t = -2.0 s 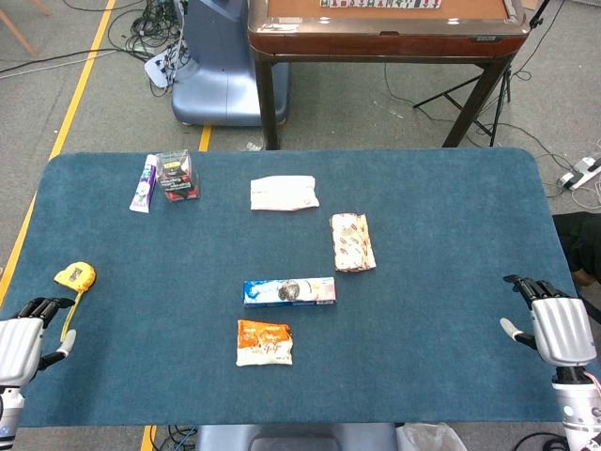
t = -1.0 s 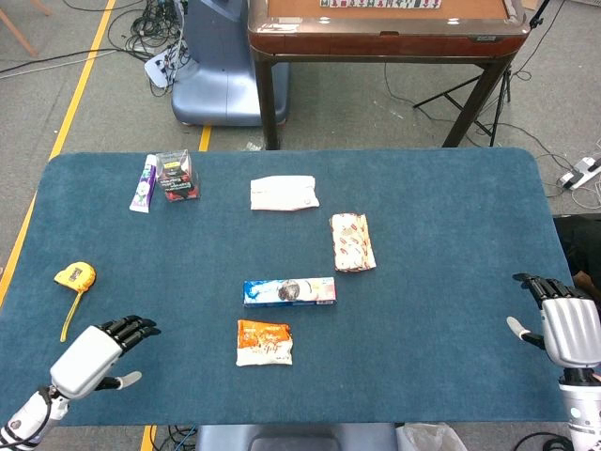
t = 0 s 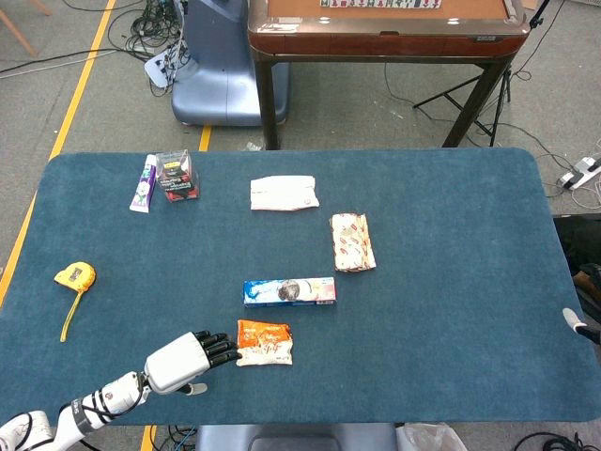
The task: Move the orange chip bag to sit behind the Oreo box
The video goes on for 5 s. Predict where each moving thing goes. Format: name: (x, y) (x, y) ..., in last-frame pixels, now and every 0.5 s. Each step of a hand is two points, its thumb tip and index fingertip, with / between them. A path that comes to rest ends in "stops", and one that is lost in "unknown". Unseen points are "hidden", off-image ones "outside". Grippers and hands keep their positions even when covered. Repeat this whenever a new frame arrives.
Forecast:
orange and white chip bag: (264, 343) (264, 343) (264, 343) (264, 343) (264, 343) (262, 343) (251, 341) (231, 335) (215, 321) (198, 305) (197, 296)
left robot hand: (206, 387)/(241, 356) (210, 381)/(246, 355) (221, 381)/(255, 357) (219, 379)/(267, 349) (221, 376)/(269, 349) (214, 375)/(260, 349) (203, 374)/(245, 347) (182, 370)/(225, 341) (169, 358)/(208, 326) (160, 343)/(192, 311) (165, 324)/(192, 290)
right robot hand: (564, 310)/(580, 267) (590, 314)/(599, 272) (597, 322)/(599, 279) outside outside outside outside outside outside outside outside

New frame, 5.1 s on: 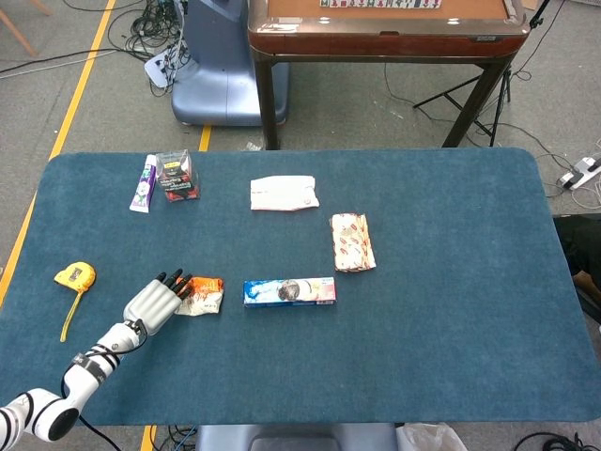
orange and white chip bag: (197, 295) (196, 294) (196, 294) (196, 294) (198, 293) (203, 290) (207, 286) (213, 284) stops
left robot hand: (165, 321)/(192, 288) (166, 310)/(191, 274) (173, 316)/(202, 270) (182, 317)/(209, 267) (182, 311)/(207, 258) (188, 303)/(211, 250) (192, 296)/(212, 243) (194, 289)/(212, 234) (196, 298)/(216, 244) (204, 313)/(227, 257) (208, 312)/(230, 257)

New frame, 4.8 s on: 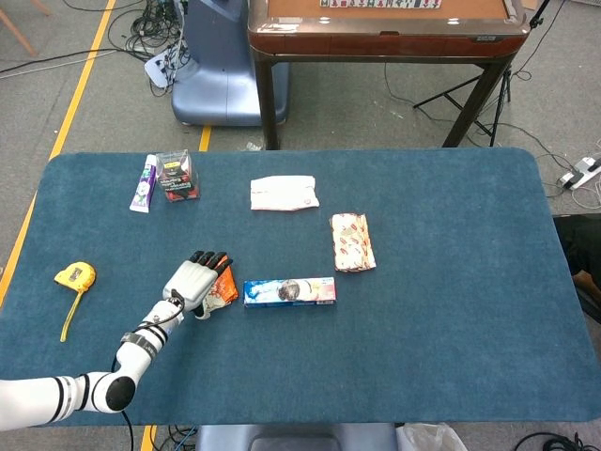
orange and white chip bag: (214, 284) (217, 280) (225, 275) (236, 271) (248, 270) (256, 272) (256, 272) (257, 272) (261, 269) (270, 262) (275, 258)
left robot hand: (209, 315)/(232, 260) (206, 307)/(225, 252) (206, 295)/(221, 240) (212, 283)/(225, 229) (223, 275)/(236, 223) (228, 275)/(244, 223) (226, 280)/(245, 228) (230, 286)/(253, 235) (239, 282)/(260, 232) (251, 281)/(272, 231) (260, 279)/(282, 229)

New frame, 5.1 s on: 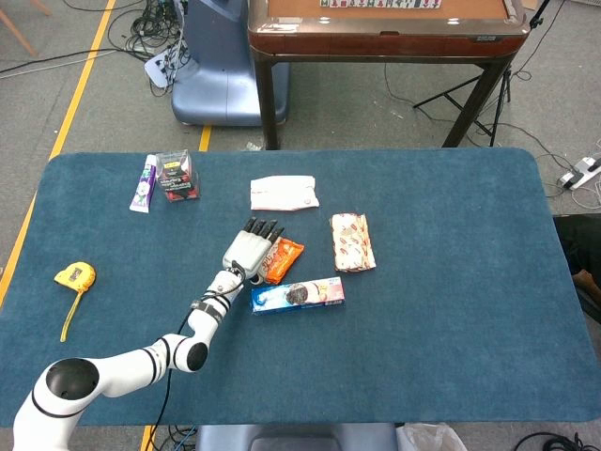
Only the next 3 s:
left robot hand: (262, 279)/(284, 228) (272, 276)/(292, 224) (274, 274)/(291, 222) (256, 278)/(274, 222) (192, 296)/(206, 233) (127, 325)/(129, 258) (91, 362)/(86, 293)
right robot hand: outside outside outside (595, 335)/(599, 291) (582, 335)/(599, 291) (559, 333)/(572, 288) (552, 319)/(566, 277)

